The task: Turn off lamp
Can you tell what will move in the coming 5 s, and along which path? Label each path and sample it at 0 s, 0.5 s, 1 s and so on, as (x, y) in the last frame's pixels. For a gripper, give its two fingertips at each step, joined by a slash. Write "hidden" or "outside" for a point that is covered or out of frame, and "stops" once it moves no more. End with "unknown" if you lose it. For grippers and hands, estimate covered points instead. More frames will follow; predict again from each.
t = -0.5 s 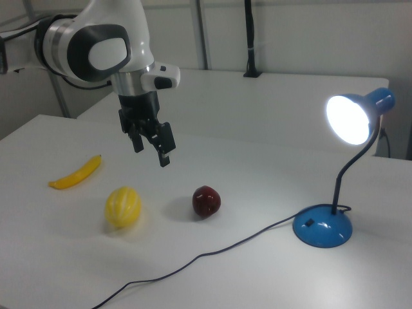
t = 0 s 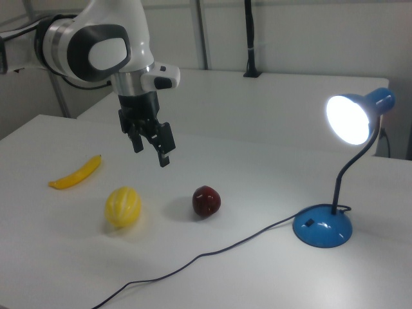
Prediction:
gripper: (166, 164)/(142, 152) (164, 169)/(148, 161) (176, 165)/(173, 163) (229, 177)/(226, 176) (277, 198)/(274, 196) (304, 210)/(302, 207) (310, 211)/(309, 210) (314, 215)/(313, 214) (313, 221)/(312, 220) (312, 222)/(311, 222) (308, 226)/(308, 226)

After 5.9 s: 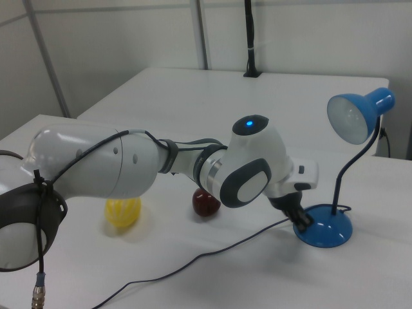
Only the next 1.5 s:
gripper: (304, 230)/(304, 229) (267, 208)/(266, 208) (185, 173)/(181, 171) (163, 164)/(141, 156)

